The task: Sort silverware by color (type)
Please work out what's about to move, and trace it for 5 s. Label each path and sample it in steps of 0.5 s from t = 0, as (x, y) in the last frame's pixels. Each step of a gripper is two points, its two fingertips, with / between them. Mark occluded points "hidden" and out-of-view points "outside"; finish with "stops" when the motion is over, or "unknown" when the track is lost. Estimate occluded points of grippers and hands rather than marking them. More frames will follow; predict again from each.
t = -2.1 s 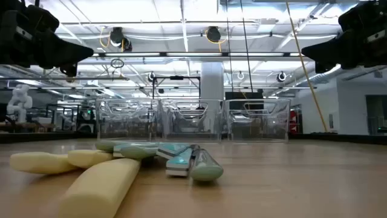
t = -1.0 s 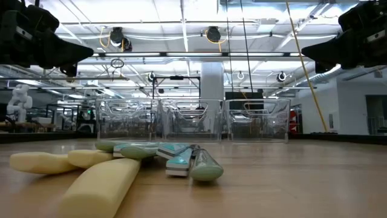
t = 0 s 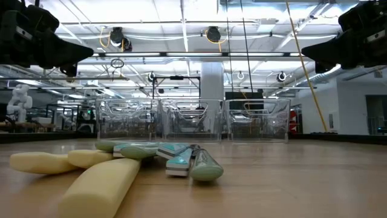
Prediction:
robot's left gripper: (93, 53)/(93, 52) (93, 53)/(93, 52) (93, 53)/(93, 52) (93, 53)/(93, 52) (93, 52)/(93, 52) (93, 49)/(93, 48) (94, 56)/(94, 55) (95, 23)/(95, 22) (105, 20)/(105, 20) (108, 55)/(107, 55) (107, 89)/(107, 89)
robot's right gripper: (304, 56)/(304, 56) (304, 56)/(304, 56) (304, 52)/(304, 52) (300, 17)/(300, 17) outside outside outside (251, 16)/(251, 16) (237, 60)/(237, 60) (224, 109)/(224, 109) (189, 108)/(185, 108)

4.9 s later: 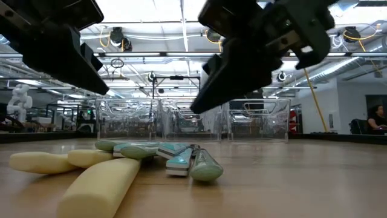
knife with teal and white handle: (178, 150) (178, 150) (178, 150) (178, 150) (178, 150) (177, 148) (175, 145) (173, 143) (173, 143) (176, 144) (177, 139)
utensil with green handle: (204, 163) (204, 163) (204, 163) (204, 163) (204, 163) (192, 162) (178, 161) (166, 160) stops
utensil with teal and white handle: (183, 160) (183, 160) (183, 160) (183, 160) (183, 160) (176, 159) (168, 157) (162, 155) stops
utensil with green handle: (151, 151) (151, 151) (151, 151) (151, 151) (151, 151) (143, 151) (134, 151) (126, 150) stops
utensil with teal and white handle: (140, 148) (140, 148) (140, 148) (140, 148) (140, 148) (128, 148) (113, 147) (102, 147) stops
utensil with green handle: (123, 146) (123, 146) (123, 146) (123, 146) (123, 146) (112, 146) (99, 146) (88, 146) stops
utensil with pale yellow handle: (108, 180) (108, 180) (108, 180) (108, 180) (107, 180) (91, 176) (73, 170) (57, 165) stops
utensil with pale yellow handle: (103, 157) (103, 157) (103, 157) (103, 157) (103, 157) (91, 156) (76, 155) (64, 154) stops
utensil with pale yellow handle: (60, 162) (60, 162) (60, 162) (60, 162) (60, 162) (50, 160) (37, 159) (27, 157) stops
robot's left gripper: (107, 90)/(107, 89) (105, 88)/(105, 88) (106, 87)/(106, 87) (111, 80)/(110, 80) (112, 78)/(112, 78) (112, 79)/(112, 79) (112, 80)/(111, 79) (112, 80)/(111, 79) (115, 80)/(114, 79) stops
robot's right gripper: (195, 109)/(192, 110) (184, 113)/(176, 110) (193, 117)/(173, 109) (191, 126)/(175, 119) (192, 148)/(175, 140) (195, 165)/(187, 162) (193, 160)/(188, 157) (193, 156)/(187, 154) (193, 156)/(186, 153) (196, 157)/(187, 153) (194, 156)/(189, 154)

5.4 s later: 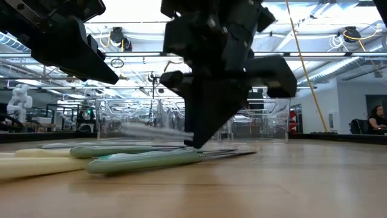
knife with teal and white handle: (178, 135) (178, 113) (206, 112) (212, 80) (218, 49) (230, 30) (246, 19) (251, 15) (250, 12) (249, 10) (248, 9)
robot's left gripper: (117, 80)/(117, 79) (117, 79)/(117, 79) (124, 65)/(124, 65) (126, 37)/(126, 36) (137, 22)/(137, 21) (166, 24)/(172, 12) (179, 0)/outside (185, 5)/outside outside outside outside
robot's right gripper: (195, 146)/(190, 145) (198, 125)/(195, 125) (222, 123)/(218, 121) (219, 76)/(217, 73) (217, 54)/(216, 50) (233, 25)/(233, 21) (235, 22)/(234, 18) (233, 14)/(233, 9) (231, 9)/(232, 5) (231, 6)/(231, 2) (230, 6)/(230, 1)

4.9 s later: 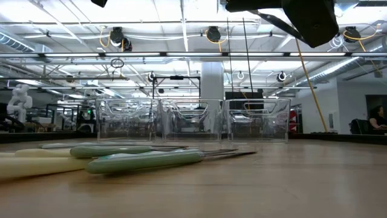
knife with teal and white handle: (248, 9) (247, 9) (248, 10) (249, 11) (253, 10) hidden hidden hidden hidden hidden (293, 5)
robot's right gripper: (230, 6)/(231, 1) (230, 6)/(230, 2) (230, 6)/(230, 2) (230, 7)/(230, 2) (229, 18)/(231, 3) (225, 16)/outside outside outside outside outside outside

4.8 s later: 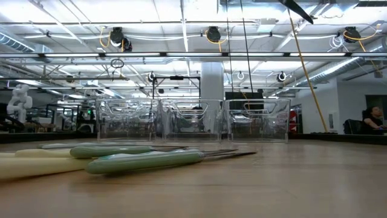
knife with teal and white handle: (290, 5) (298, 4) (297, 4) (263, 10) (229, 15) (198, 24) (172, 36) (145, 48) (140, 52) (134, 58) (127, 66)
robot's left gripper: outside outside outside outside outside (169, 12)/(171, 13) (142, 29)/(145, 31) (134, 32)/(136, 34) (128, 35)/(131, 37) (129, 42)/(131, 45) (117, 38)/(118, 40)
robot's right gripper: outside outside outside outside outside (329, 25)/(329, 25) (298, 27)/(298, 27) (294, 35)/(294, 35) (295, 36)/(295, 36) (294, 32)/(293, 32) (296, 35)/(295, 35)

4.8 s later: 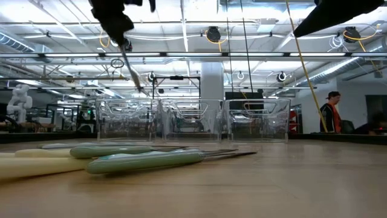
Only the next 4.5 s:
knife with teal and white handle: (126, 62) (128, 73) (129, 84) (130, 96) (135, 103) (138, 110) (129, 129) (126, 137) stops
robot's left gripper: (121, 41)/(122, 43) (118, 41)/(119, 44) (121, 52)/(122, 53) (124, 82)/(125, 83) (126, 84)/(127, 86) (129, 96)/(130, 98) (128, 101)/(131, 106) (129, 87)/(135, 90) (122, 73)/(121, 72) (69, 88)/(58, 90)

